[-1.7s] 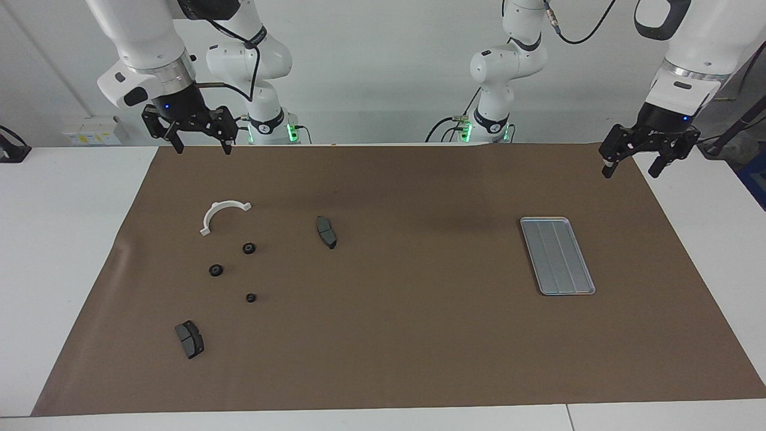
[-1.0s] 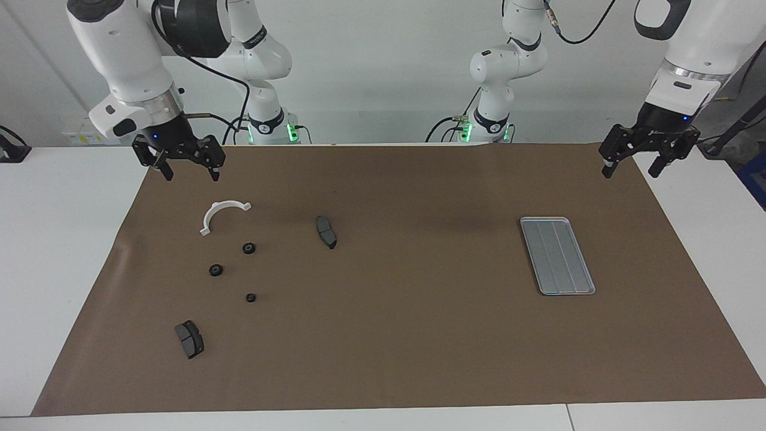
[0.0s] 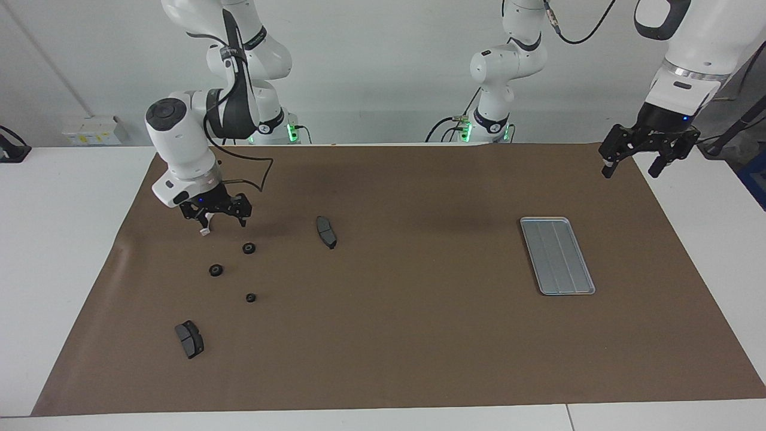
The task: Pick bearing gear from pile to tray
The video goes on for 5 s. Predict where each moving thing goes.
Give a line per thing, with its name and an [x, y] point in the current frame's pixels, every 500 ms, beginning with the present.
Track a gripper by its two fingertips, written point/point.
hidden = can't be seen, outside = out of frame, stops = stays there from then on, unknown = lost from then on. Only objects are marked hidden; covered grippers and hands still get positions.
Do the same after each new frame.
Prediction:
black bearing gear: [249, 248] [249, 248] [249, 248] [249, 248] [249, 248] [249, 248] [262, 245] [294, 238] [330, 240] [370, 244] [391, 248]
robot's left gripper: [610, 174]/[654, 173] [610, 174]/[654, 173] [610, 174]/[654, 173] [610, 174]/[654, 173] [610, 174]/[654, 173] [610, 174]/[654, 173] [606, 170]/[651, 169] [592, 167]/[636, 168] [582, 167]/[625, 168] stops
robot's right gripper: [207, 225]/[242, 224] [217, 247]/[250, 246] [224, 253]/[257, 251] [228, 253]/[259, 251] [235, 254]/[253, 253] [238, 255]/[251, 254] [254, 250]/[267, 249] [280, 244]/[293, 244] [326, 244]/[339, 244] [370, 246]/[383, 246] [387, 254]/[399, 254]

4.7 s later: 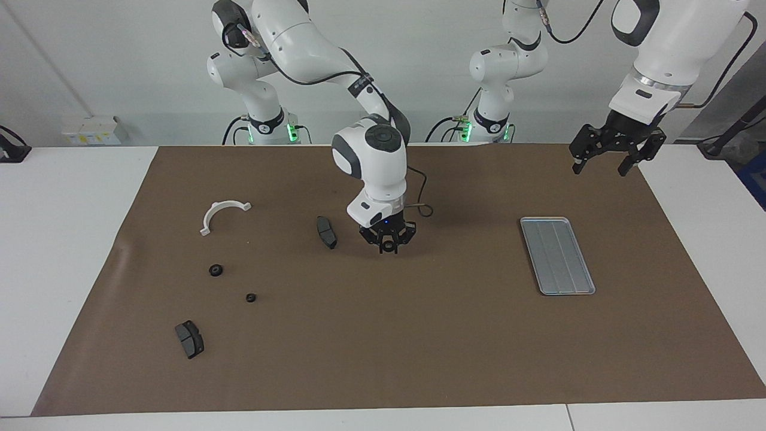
black bearing gear: [215, 271] [215, 271] [215, 271] [215, 271] [215, 271] [215, 271] [215, 271] [215, 271] [215, 271] [215, 271] [231, 269]
robot's left gripper: [579, 171]/[622, 172] [579, 172]/[622, 173] [578, 174]/[620, 175] [540, 187]/[580, 186] [534, 193]/[574, 191] [501, 209]/[540, 208] [465, 215]/[502, 216] [425, 225]/[460, 224] [399, 239]/[431, 236] [385, 246]/[416, 242] [379, 256]/[409, 252]
robot's right gripper: [382, 252]/[394, 252] [389, 254]/[401, 254] [385, 252]/[406, 252] [357, 256]/[391, 258] [274, 264]/[310, 265] [222, 268]/[257, 265] [201, 268]/[236, 263] [204, 272]/[229, 268] [207, 272]/[226, 269] [207, 274]/[223, 272] [216, 275]/[229, 273]

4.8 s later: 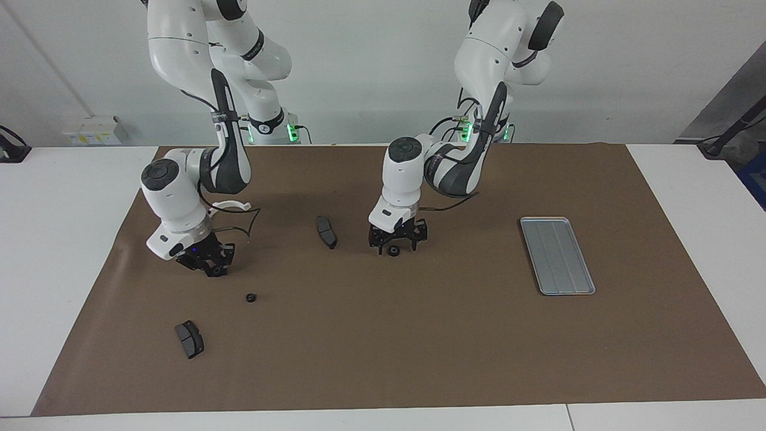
black bearing gear: [394, 250] [394, 250] [394, 250] [402, 252] [446, 256] [521, 249] [545, 247] [551, 250] stops
black bearing gear: [215, 271] [253, 266] [272, 259] [294, 255] [334, 251] [374, 253] [387, 256] stops
robot's left gripper: [381, 253]/[412, 249] [382, 257]/[406, 254] [384, 256]/[400, 255] [386, 256]/[398, 254] [437, 265]/[449, 262] [524, 252]/[538, 251] [556, 248]/[569, 249] [547, 249]/[572, 250] [536, 254]/[564, 255] [488, 255]/[516, 253] [433, 245]/[459, 242]
robot's right gripper: [210, 274]/[223, 272] [246, 271]/[259, 269] [266, 262]/[280, 261] [280, 259]/[294, 259] [327, 253]/[340, 252] [372, 259]/[385, 260] [386, 264]/[399, 264] [385, 260]/[402, 260] [342, 268]/[377, 271] [258, 289]/[294, 293] [235, 291]/[269, 294]

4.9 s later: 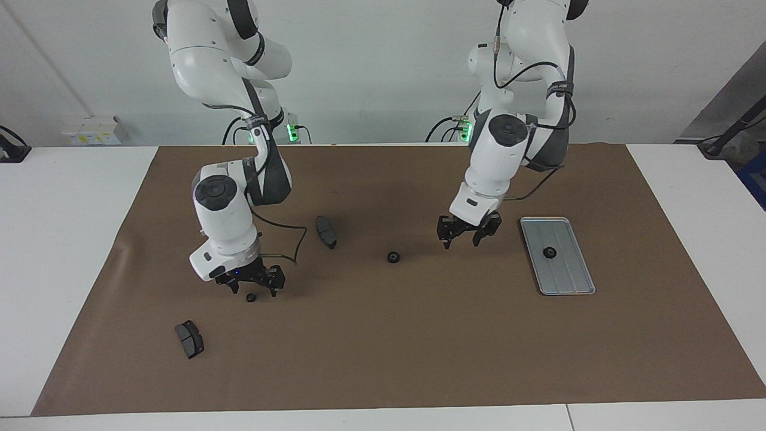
black bearing gear: [393, 257] [393, 257] [393, 257] [393, 257] [393, 257] [394, 258] [412, 261] [467, 258] [548, 247] [564, 238] [561, 239]
small black bearing gear: [251, 297] [251, 297] [251, 297] [251, 297] [253, 296] [268, 290] [302, 279] [342, 263] [379, 246] [387, 244] [388, 244]
robot's left gripper: [450, 248]/[477, 245] [403, 249]/[427, 245] [387, 255]/[410, 252] [382, 259]/[405, 256] [384, 259]/[402, 257] [385, 259]/[398, 257] [389, 260]/[400, 258] [462, 264]/[474, 260] [547, 248]/[560, 247] [567, 236]/[579, 236] [556, 235]/[576, 235]
robot's right gripper: [237, 291]/[273, 294] [234, 294]/[263, 296] [239, 298]/[255, 299] [244, 301]/[255, 301] [246, 301]/[255, 301] [263, 294]/[272, 294] [305, 282]/[314, 282] [338, 269]/[347, 269] [376, 249]/[384, 249] [383, 247]/[393, 247] [374, 250]/[390, 250]

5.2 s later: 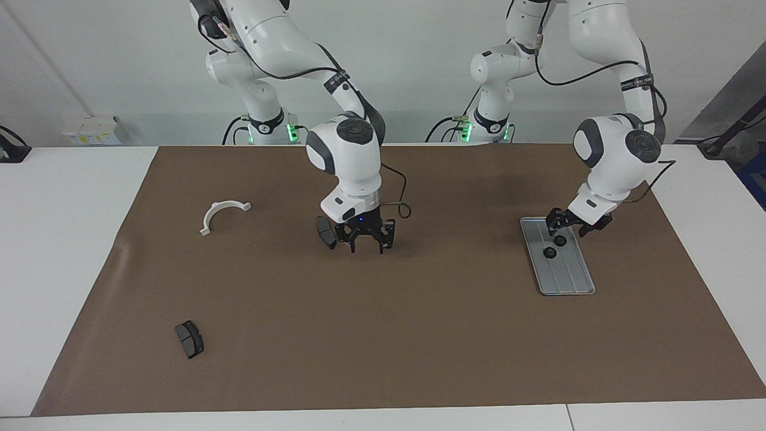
small black bearing gear: [388, 244] [388, 244] [388, 244] [388, 244] [388, 244] [403, 248] [426, 253] [500, 249] [553, 242] [550, 234] [543, 232]
robot's left gripper: [554, 234]/[581, 234] [500, 241]/[529, 239] [420, 229]/[447, 225] [387, 249]/[411, 244] [378, 251]/[399, 248] [386, 251]/[393, 250] [403, 258]/[410, 256] [497, 252]/[505, 250] [568, 245]/[576, 244] [550, 237]/[558, 237] [540, 232]/[557, 233]
robot's right gripper: [356, 251]/[381, 252] [298, 248]/[335, 252] [260, 212]/[300, 214] [255, 202]/[297, 204] [215, 190]/[257, 193] [177, 170]/[220, 173] [170, 159]/[213, 163] stops

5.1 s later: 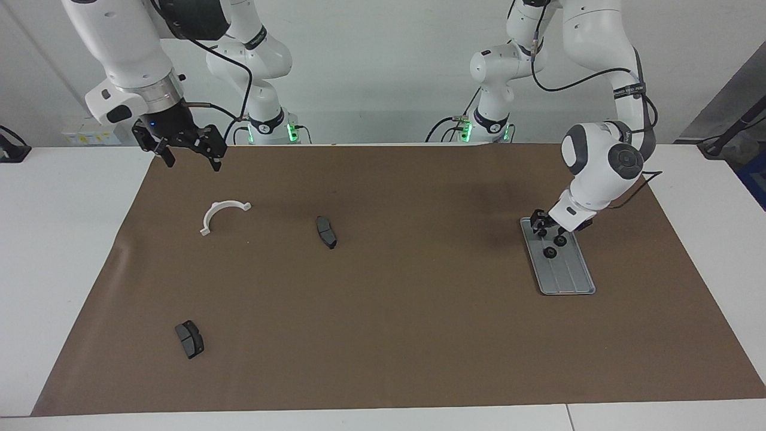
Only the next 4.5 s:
robot's left gripper: [538, 232]/[560, 233] [559, 227]/[594, 229] [596, 190]/[637, 190] [585, 151]/[630, 152] [588, 157]/[634, 157] [587, 161]/[632, 162] [582, 171]/[626, 172] [584, 172]/[629, 173] [581, 175]/[625, 175] [579, 176]/[623, 176]

